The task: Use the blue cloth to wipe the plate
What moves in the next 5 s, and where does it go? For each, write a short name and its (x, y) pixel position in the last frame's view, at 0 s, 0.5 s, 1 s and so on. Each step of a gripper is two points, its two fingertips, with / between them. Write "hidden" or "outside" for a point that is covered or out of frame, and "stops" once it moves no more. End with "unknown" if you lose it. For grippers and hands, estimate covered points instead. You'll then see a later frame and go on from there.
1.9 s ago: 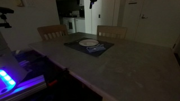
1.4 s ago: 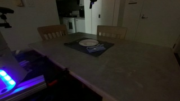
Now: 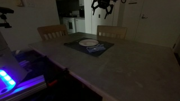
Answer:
gripper: (105, 19)/(94, 16) (106, 19)/(95, 17) (106, 24)/(96, 23) (102, 31)/(91, 29) (100, 32)/(90, 31) (98, 36)/(90, 34) (101, 42)/(94, 40) (101, 46)/(95, 43) (100, 48)/(94, 45) (98, 49)/(94, 46) (96, 49)/(95, 48)

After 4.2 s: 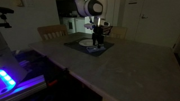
blue cloth: (96, 48) (96, 48) (96, 48) (97, 47) (99, 41) (97, 38) (91, 40) (89, 42) stops
gripper: (99, 48)/(94, 45) (97, 49)/(94, 47) (96, 49)/(95, 48) (96, 46)/(96, 46) (99, 38)/(98, 38) (96, 34)/(96, 34) (91, 38)/(90, 38) (89, 43)/(89, 43) stops

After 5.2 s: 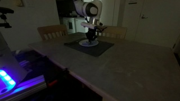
blue cloth: (89, 43) (88, 42) (87, 42) (85, 42) (87, 43) (90, 43) (91, 43) (89, 43) (86, 43) (87, 43) (90, 43)
gripper: (90, 44)/(89, 43) (90, 43)/(89, 43) (88, 43)/(87, 43) (84, 44)/(84, 43) (89, 45)/(88, 45) (92, 45)/(91, 45) (93, 45)/(92, 44) (90, 44)/(90, 43) (87, 43)/(87, 43) (85, 44)/(84, 44) (90, 46)/(90, 45)

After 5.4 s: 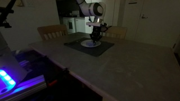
blue cloth: (92, 43) (91, 43) (86, 43) (84, 43) (86, 44) (90, 44) (91, 44) (90, 44) (89, 44) (93, 45) (94, 44)
gripper: (94, 45)/(94, 45) (92, 44)/(92, 43) (88, 43)/(87, 43) (84, 45)/(84, 45) (87, 46)/(87, 46) (92, 45)/(91, 45) (92, 44)/(92, 44) (90, 44)/(89, 44) (89, 45)/(89, 45) (95, 47)/(94, 47) (96, 46)/(95, 46)

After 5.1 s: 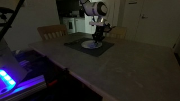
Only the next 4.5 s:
blue cloth: (94, 44) (94, 42) (95, 40) (92, 39) (90, 39) (89, 40) (89, 38) (89, 37) (89, 39) (89, 39)
gripper: (96, 46)/(96, 45) (96, 42)/(95, 42) (95, 37)/(95, 37) (93, 35)/(93, 35) (90, 38)/(89, 38) (88, 39)/(87, 39) (88, 37)/(88, 37) (89, 36)/(88, 35) (88, 40)/(87, 40) (90, 38)/(88, 37)

